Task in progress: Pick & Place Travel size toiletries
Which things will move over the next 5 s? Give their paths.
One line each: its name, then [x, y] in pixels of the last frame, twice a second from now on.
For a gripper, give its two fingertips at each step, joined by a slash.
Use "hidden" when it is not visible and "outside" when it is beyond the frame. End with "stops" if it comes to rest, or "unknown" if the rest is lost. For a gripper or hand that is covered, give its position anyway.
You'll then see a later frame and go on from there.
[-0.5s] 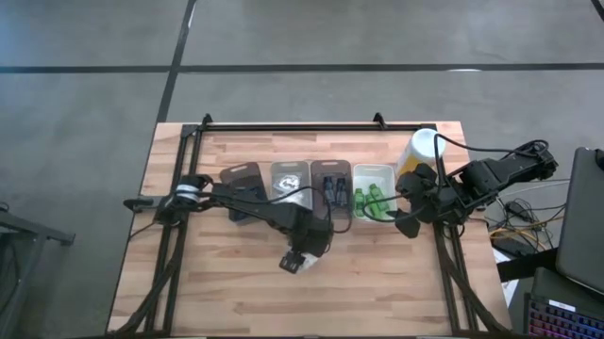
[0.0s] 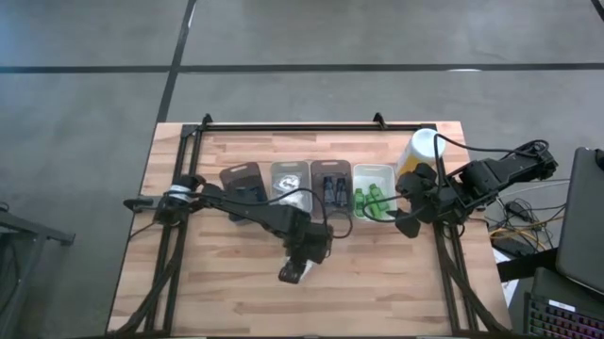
white plastic-wrapped toiletry packet: [303, 264] [301, 264] [298, 264] [300, 260] [301, 256] [298, 185] [295, 184] stops
robot's left gripper: [304, 264]/[300, 275] [308, 249]/[303, 259] [295, 250]/[291, 259] [297, 256]/[296, 259] [296, 249]/[296, 249] [288, 167]/[288, 167] [290, 175]/[290, 175] [289, 172]/[289, 181] [285, 168]/[292, 182] [284, 188]/[286, 206] [258, 189]/[255, 204]
robot's right gripper: [387, 212]/[396, 190] [387, 212]/[396, 190] [387, 212]/[396, 190] [386, 209]/[396, 187] [386, 209]/[396, 187] [386, 207]/[395, 185] [386, 207]/[396, 185] [386, 207]/[396, 185] [387, 208]/[396, 186] [396, 248]/[385, 223] [387, 229]/[376, 209]

